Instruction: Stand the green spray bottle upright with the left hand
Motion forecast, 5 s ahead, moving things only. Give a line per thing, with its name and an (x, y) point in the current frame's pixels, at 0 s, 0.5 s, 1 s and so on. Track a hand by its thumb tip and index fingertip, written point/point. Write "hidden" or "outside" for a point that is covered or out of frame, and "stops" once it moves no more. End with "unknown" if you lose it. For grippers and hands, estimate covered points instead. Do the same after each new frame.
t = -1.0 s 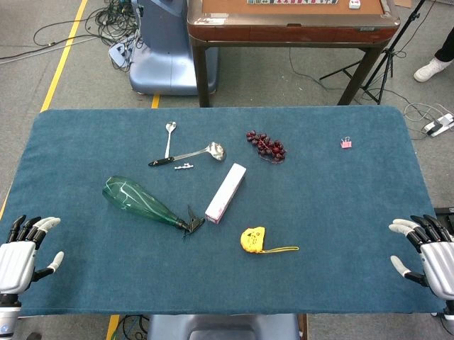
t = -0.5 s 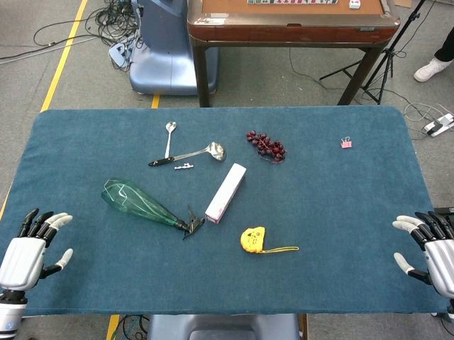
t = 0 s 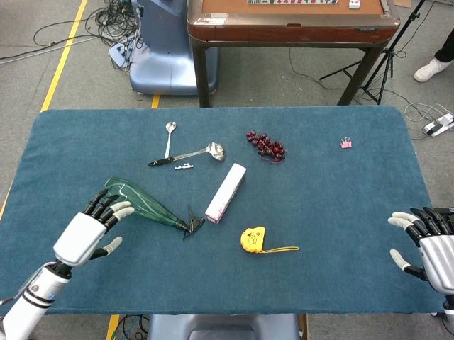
green spray bottle: (145, 205) (145, 205) (144, 205) (142, 202) (142, 201) (141, 197) (144, 192) (146, 188) (150, 182) (152, 185) (150, 189)
left hand: (121, 238)/(134, 210) (155, 232)/(177, 209) (167, 223)/(183, 210) (166, 221)/(177, 213) (164, 219)/(172, 212) (162, 216)/(170, 207) (160, 209)/(169, 195) (154, 199)/(162, 180) (152, 188)/(153, 166) (152, 190)/(154, 169) (148, 197)/(151, 175)
right hand: (392, 250)/(389, 220) (392, 250)/(389, 220) (394, 251)/(391, 221) (397, 253)/(395, 222) stops

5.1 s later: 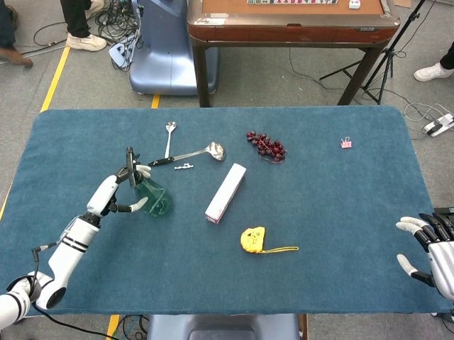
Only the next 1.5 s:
left hand: (147, 198)/(150, 176) (135, 203)/(134, 164) (106, 207)/(105, 173) (79, 213)/(77, 183)

